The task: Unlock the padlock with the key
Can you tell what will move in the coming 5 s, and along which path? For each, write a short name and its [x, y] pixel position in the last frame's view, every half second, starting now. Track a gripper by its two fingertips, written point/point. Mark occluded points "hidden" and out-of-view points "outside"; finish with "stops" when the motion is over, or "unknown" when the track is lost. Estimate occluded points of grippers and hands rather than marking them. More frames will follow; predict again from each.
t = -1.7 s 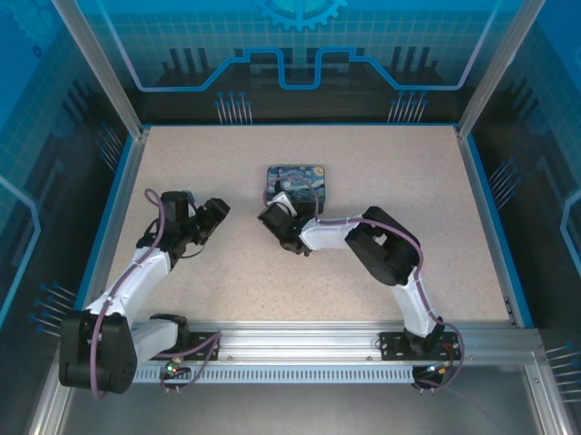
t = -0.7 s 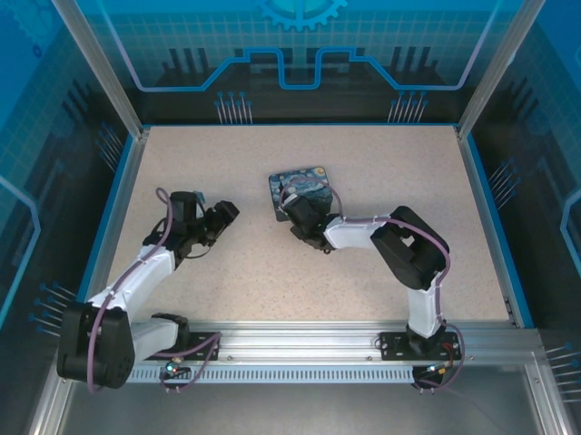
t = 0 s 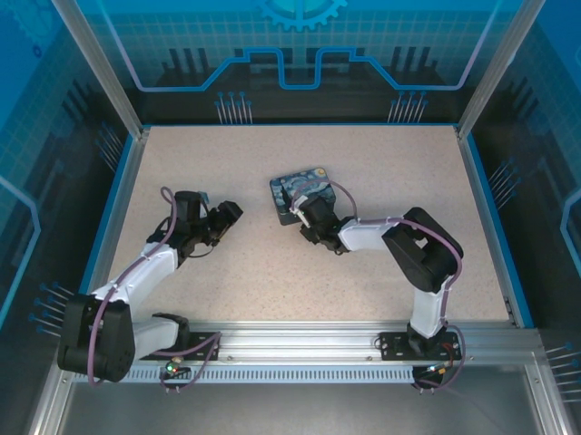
robot's right gripper: [310, 225]/[317, 218] [311, 227]/[318, 221] [317, 229]/[321, 226] [315, 232]/[319, 228] [319, 234]/[322, 232] [319, 232]/[322, 232] [317, 230]/[325, 229] [314, 229]/[331, 222] [310, 233]/[326, 224] [315, 235]/[325, 229] [319, 234]/[323, 231]

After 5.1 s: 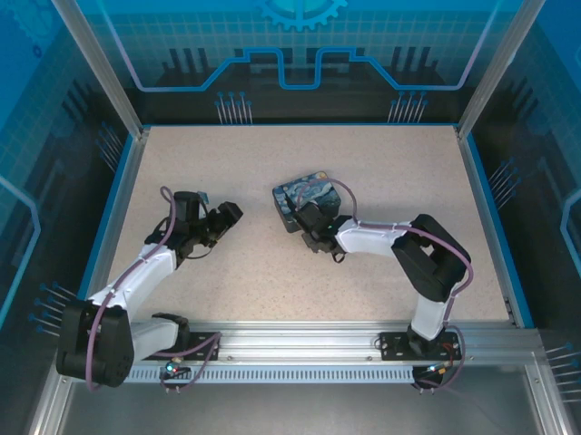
robot's left gripper: [225, 230]/[240, 214] [225, 230]/[240, 215] [225, 230]/[240, 215] [224, 229]/[240, 214] [239, 218]/[255, 206] [289, 200]/[304, 191] [308, 199]/[323, 190] stops
robot's right gripper: [319, 235]/[323, 232] [320, 241]/[324, 238] [327, 239]/[327, 239] [326, 240]/[334, 237] [332, 231]/[341, 230] [327, 231]/[334, 231] [323, 229]/[329, 229] [323, 229]/[328, 229] [326, 231]/[328, 231] [327, 230]/[327, 230] [329, 225]/[330, 225]

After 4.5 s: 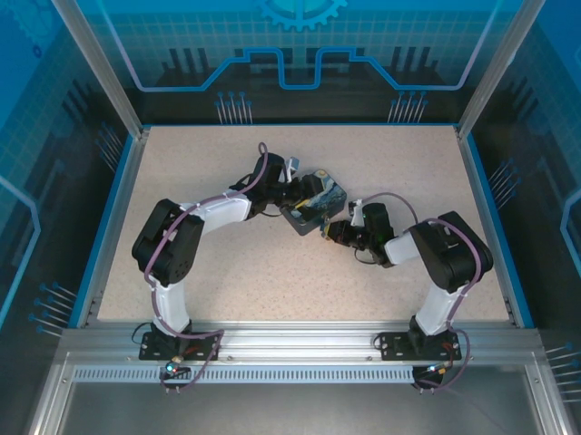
small blue padlock: [325, 226] [327, 221] [329, 217] [330, 213] [334, 210] [337, 208] [339, 206] [340, 205] [341, 203] [339, 205] [335, 208]
small silver keys on ring: [325, 236] [326, 232] [327, 228] [329, 224] [332, 222] [334, 221] [336, 220] [337, 219] [339, 215] [337, 216] [332, 219]
robot's right gripper: [327, 230]/[327, 230] [329, 224]/[330, 225] [331, 218]/[332, 219] [336, 216]/[336, 217] [339, 216]/[339, 216] [342, 213]/[342, 213] [343, 211]/[344, 212] [343, 210]/[344, 211] [345, 205]/[346, 206] [344, 206]/[346, 207] [345, 212]/[352, 217]

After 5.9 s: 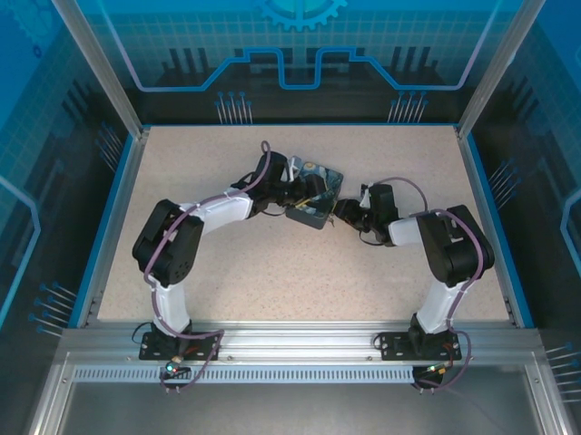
small blue padlock: [333, 210] [333, 210] [333, 210] [333, 209] [334, 208] [336, 208] [337, 207] [338, 205] [343, 201] [356, 202] [376, 206]
small silver keys on ring: [331, 221] [331, 221] [331, 221] [332, 221] [333, 220] [335, 220] [336, 219] [335, 217] [338, 212] [353, 211] [373, 215]
robot's left gripper: [308, 199]/[325, 189] [289, 185]/[312, 178] [288, 194]/[313, 193] [289, 193]/[313, 193] [288, 193]/[312, 192] [288, 192]/[312, 192] [290, 192]/[313, 192] [290, 192]/[313, 192] [290, 192]/[314, 192] [288, 192]/[313, 192] [281, 194]/[309, 192]
robot's right gripper: [335, 209]/[342, 214] [334, 209]/[341, 214] [332, 208]/[339, 213] [332, 211]/[337, 215] [332, 209]/[334, 210] [340, 211]/[340, 211] [341, 212]/[342, 212] [341, 211]/[341, 211] [342, 205]/[342, 205] [362, 205]/[362, 205] [377, 211]/[377, 211]

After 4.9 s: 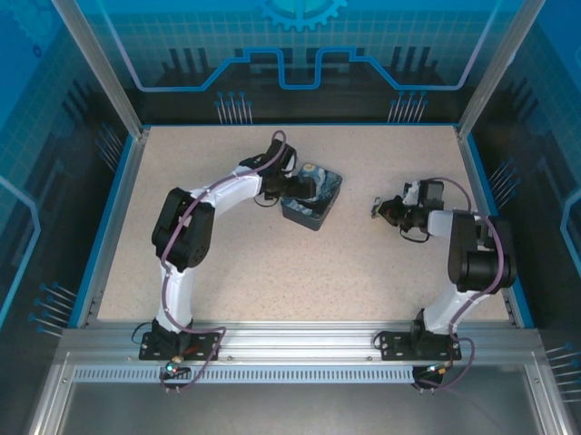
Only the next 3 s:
robot's left gripper: [282, 195]/[309, 194] [268, 177]/[297, 174] [234, 179]/[264, 173] [199, 192]/[230, 183] [183, 215]/[215, 210] [194, 204]/[225, 205] [192, 203]/[222, 205]
robot's right gripper: [378, 211]/[378, 211] [375, 211]/[379, 215] [387, 197]/[396, 204] [403, 193]/[429, 206] [397, 211]/[428, 219] [383, 206]/[414, 206] [383, 202]/[415, 202]

